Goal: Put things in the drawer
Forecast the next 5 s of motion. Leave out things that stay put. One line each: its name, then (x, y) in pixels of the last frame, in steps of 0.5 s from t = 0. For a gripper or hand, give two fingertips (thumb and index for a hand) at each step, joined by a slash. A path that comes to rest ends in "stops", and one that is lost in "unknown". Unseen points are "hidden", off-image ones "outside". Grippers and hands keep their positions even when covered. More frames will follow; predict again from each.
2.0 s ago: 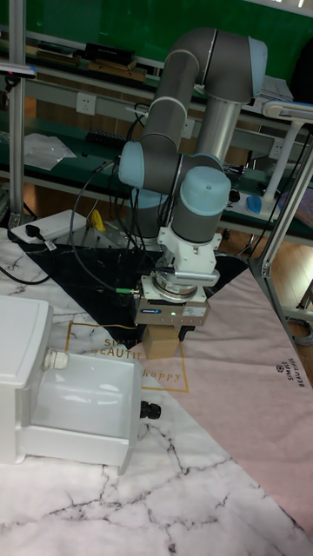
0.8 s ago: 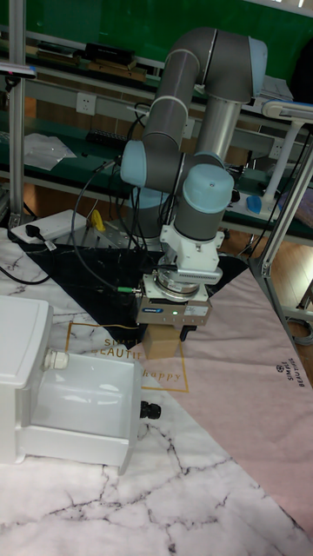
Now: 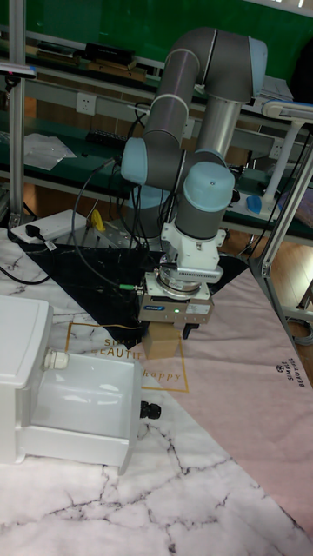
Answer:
robot gripper: (143, 336)/(185, 339) (144, 337)/(186, 339) (145, 338)/(186, 340) (144, 339)/(186, 340) (141, 340)/(184, 341) (142, 341)/(184, 341) (143, 341)/(185, 342) (143, 341)/(186, 342) (144, 341)/(186, 342) (144, 341)/(186, 342) (151, 335)/(196, 338)

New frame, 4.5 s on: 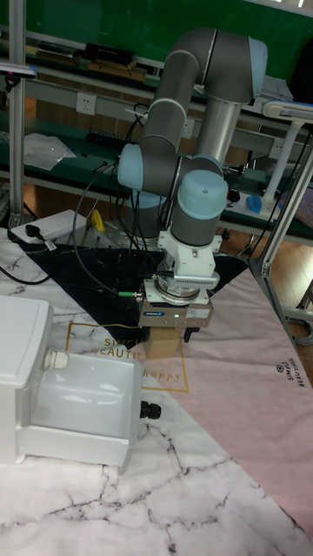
robot gripper: (144, 341)/(186, 342) (151, 335)/(196, 338) (158, 330)/(205, 334) (168, 327)/(214, 330) (177, 324)/(223, 326) (185, 321)/(231, 322) (194, 324)/(242, 324) (203, 325)/(245, 324) (211, 324)/(242, 323) (218, 323)/(240, 322) (220, 322)/(237, 322)
human hand: outside outside outside outside outside outside (217, 427)/(178, 370) (223, 419)/(185, 359) (233, 407)/(199, 341) (243, 394)/(212, 324) (244, 413)/(212, 343)

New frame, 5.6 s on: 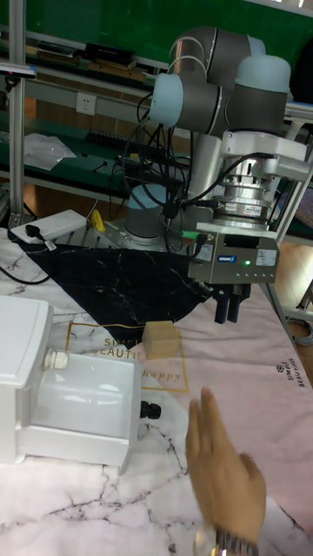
robot gripper: (220, 322)/(232, 321) (215, 320)/(228, 318) (204, 327)/(216, 325) (189, 340)/(199, 339) (174, 353)/(182, 354) (166, 355)/(179, 355) (158, 352)/(179, 352) (153, 349)/(181, 349) (152, 346)/(186, 345) (151, 344)/(181, 343) (151, 342)/(176, 342)

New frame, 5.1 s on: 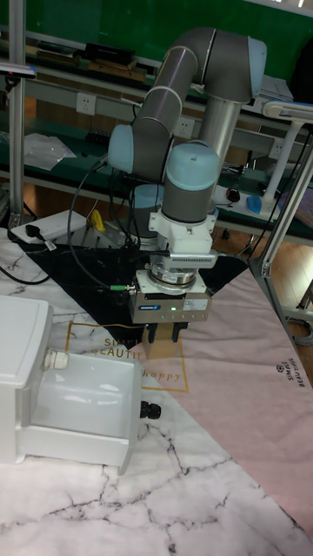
robot gripper: (151, 342)/(175, 341) (148, 339)/(179, 339) (145, 337)/(182, 337) (143, 334)/(186, 335) (141, 337)/(185, 337) (139, 338)/(184, 339) (140, 340)/(184, 341) (140, 341)/(184, 343) (140, 341)/(184, 343) (140, 341)/(184, 343) (142, 340)/(186, 342)

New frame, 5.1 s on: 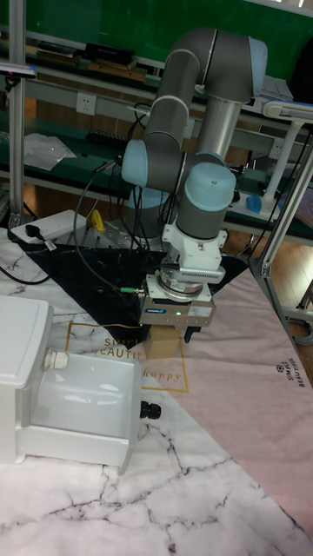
robot gripper: (143, 340)/(187, 342) (142, 336)/(187, 338) (140, 331)/(186, 334) (140, 334)/(190, 337) (141, 341)/(197, 343) (141, 346)/(203, 348) (147, 349)/(202, 354) (153, 352)/(201, 358) (161, 353)/(195, 357) (167, 350)/(188, 353) (173, 347)/(181, 347)

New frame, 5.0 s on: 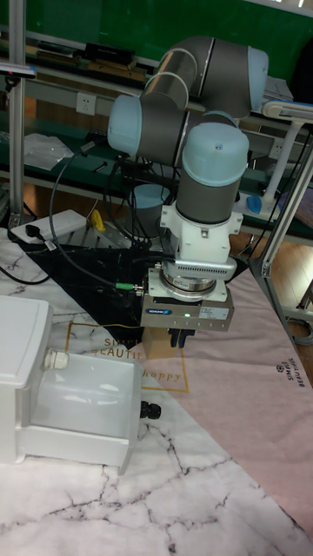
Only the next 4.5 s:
robot gripper: (173, 347)/(181, 347) (175, 337)/(183, 337) (172, 333)/(181, 334) (165, 334)/(176, 334) (158, 334)/(171, 335) (158, 334)/(175, 335) (157, 335)/(179, 335) (155, 334)/(182, 334) (154, 334)/(184, 333) (153, 333)/(186, 332)

